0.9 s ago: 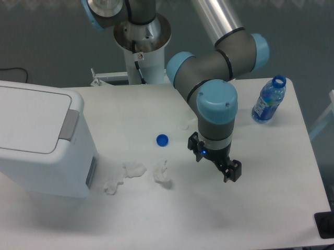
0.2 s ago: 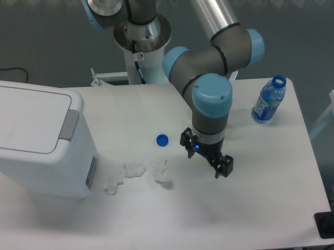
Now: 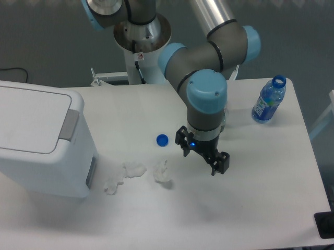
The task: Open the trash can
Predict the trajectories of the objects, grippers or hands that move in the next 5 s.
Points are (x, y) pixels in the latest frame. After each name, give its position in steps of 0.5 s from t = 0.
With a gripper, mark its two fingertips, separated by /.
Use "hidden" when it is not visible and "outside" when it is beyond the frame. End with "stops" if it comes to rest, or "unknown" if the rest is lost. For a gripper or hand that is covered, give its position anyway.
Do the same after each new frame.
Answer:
gripper: (214, 172)/(189, 154) (193, 173)/(165, 160) (131, 162)/(127, 160) (94, 148)/(94, 148) (76, 131)/(76, 131) (72, 125)/(72, 125) (73, 127)/(73, 127) (72, 128)/(72, 128) (72, 128)/(72, 128) (98, 133)/(72, 121) (144, 147)/(107, 133)

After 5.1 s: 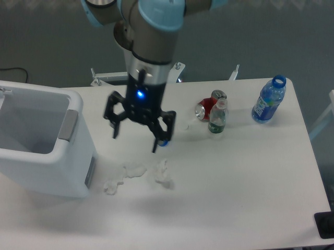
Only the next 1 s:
gripper: (155, 152)/(119, 139) (193, 161)/(161, 150) (209, 174)/(183, 157)

